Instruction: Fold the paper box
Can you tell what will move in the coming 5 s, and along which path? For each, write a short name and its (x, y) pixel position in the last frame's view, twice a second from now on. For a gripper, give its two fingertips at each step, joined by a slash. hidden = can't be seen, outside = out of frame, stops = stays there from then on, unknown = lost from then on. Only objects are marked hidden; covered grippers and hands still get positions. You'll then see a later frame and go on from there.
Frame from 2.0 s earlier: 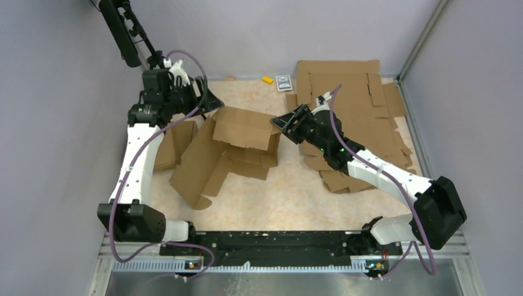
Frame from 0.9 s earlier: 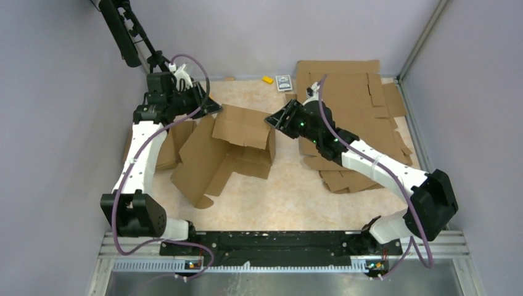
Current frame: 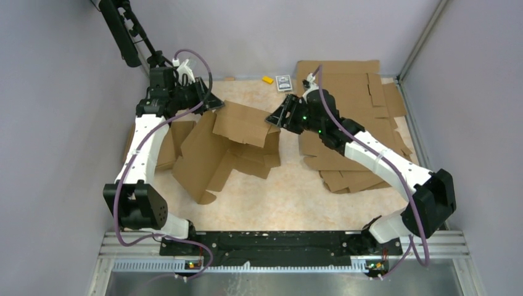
brown cardboard box: (223, 148) (224, 148) (224, 148) (224, 148) (223, 148) (225, 149) (227, 154) (232, 157) stops
robot's left gripper: (222, 105)/(224, 104) (226, 106)/(229, 105) (222, 105)/(232, 101) (213, 90)/(226, 86) (221, 110)/(228, 108) (224, 108)/(228, 106) (231, 112)/(234, 111) (240, 118)/(244, 117) (245, 119)/(250, 119) stops
robot's right gripper: (267, 119)/(277, 123) (269, 125)/(279, 132) (271, 122)/(278, 127) (272, 122)/(278, 127) (271, 122)/(276, 126) (270, 124)/(275, 128) (270, 131)/(276, 135) (282, 140)/(288, 142) (287, 142)/(295, 145) (287, 144)/(297, 146) (279, 149)/(294, 147)

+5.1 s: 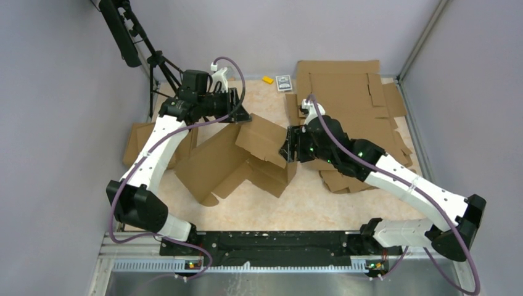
robot's right gripper: (281, 150)/(294, 148) (284, 151)/(300, 147) (287, 147)/(299, 143) (286, 148)/(303, 141) (290, 147)/(314, 137) (286, 144)/(307, 128) (293, 138)/(304, 126) (289, 140)/(306, 122) (288, 144)/(303, 123) (297, 132)/(302, 124) (301, 129)/(301, 128)

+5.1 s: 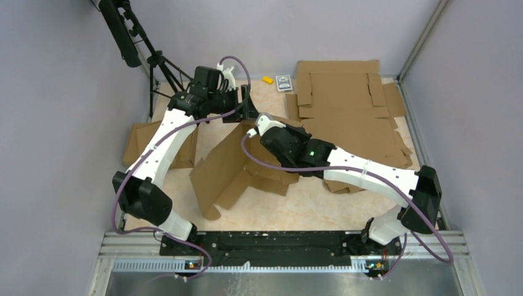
brown cardboard box: (244, 163) (251, 168) (255, 174) (254, 178) (252, 175) (255, 179) (257, 181) (259, 181) (257, 177) (255, 173) (256, 169)
robot's left gripper: (246, 120)/(261, 117) (225, 93)/(243, 87) (212, 126)/(231, 122) (222, 133)/(241, 134) (229, 138)/(247, 137) (230, 140)/(248, 140) (229, 147)/(245, 144) (227, 149)/(241, 143) (230, 160)/(242, 152) stops
robot's right gripper: (300, 130)/(300, 129) (298, 138)/(298, 138) (302, 154)/(303, 153) (300, 170)/(304, 167) (293, 172)/(302, 166) (285, 169)/(300, 159) (282, 163)/(298, 150) (276, 159)/(289, 146) (280, 157)/(283, 153) (282, 154)/(286, 150) (284, 153)/(285, 152)

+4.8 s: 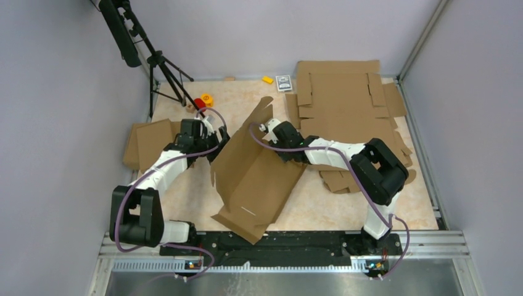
brown cardboard box: (257, 173) (253, 160) (255, 144) (260, 131) (260, 138) (262, 139) (264, 141) stops
robot's left gripper: (231, 159)/(243, 152) (211, 151)/(225, 140) (191, 163)/(207, 148) (193, 177)/(203, 163) (201, 172)/(208, 161) (215, 171)/(217, 169) (221, 165)/(222, 165) (234, 162)/(236, 161) (228, 169)/(240, 165) (227, 174)/(241, 168) (229, 179)/(246, 173)
robot's right gripper: (282, 154)/(287, 150) (291, 154)/(291, 154) (298, 159)/(298, 158) (299, 159)/(299, 159) (301, 159)/(301, 159) (300, 160)/(301, 160) (302, 160)/(302, 160) (301, 161)/(301, 161) stops

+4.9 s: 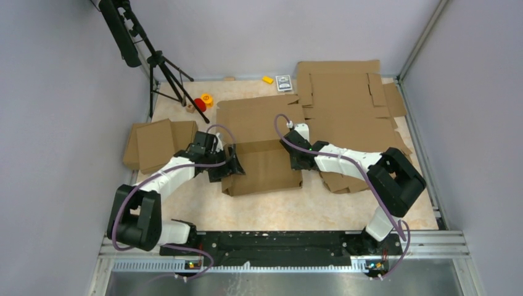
robot's left gripper: (229, 179)/(244, 173) (233, 172)/(248, 166) (229, 176)/(239, 172) (226, 180)/(234, 178) (225, 176)/(225, 176) (220, 173)/(223, 173) (223, 173)/(223, 173) (224, 175)/(224, 175) (218, 174)/(229, 174) (218, 159)/(233, 158) (218, 158)/(229, 157)
robot's right gripper: (298, 163)/(298, 163) (298, 163)/(298, 163) (298, 163)/(298, 163) (297, 164)/(298, 164) (292, 161)/(292, 161) (290, 165)/(290, 165) (291, 167)/(292, 167) (291, 165)/(292, 165) (289, 168)/(298, 167) (289, 153)/(307, 153) (286, 155)/(299, 153)

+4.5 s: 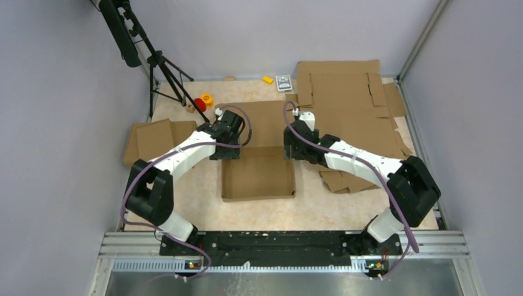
brown cardboard box: (257, 150) (259, 149) (260, 149) (259, 148) (259, 148) (259, 148) (259, 148) (260, 149) (260, 149) (264, 148) (267, 142)
robot's left gripper: (219, 158)/(233, 158) (219, 158)/(228, 157) (226, 158)/(226, 158) (211, 160)/(229, 157) (198, 152)/(220, 144) (201, 137)/(217, 125) (212, 127)/(226, 118) (218, 127)/(221, 126) (223, 126)/(223, 126) stops
robot's right gripper: (288, 152)/(305, 151) (287, 155)/(299, 154) (293, 155)/(293, 155) (288, 152)/(304, 151) (298, 130)/(319, 132) (300, 113)/(317, 118) (293, 109)/(308, 114) (292, 117)/(300, 119) (288, 115)/(288, 115) (291, 113)/(291, 113) (299, 111)/(299, 111)

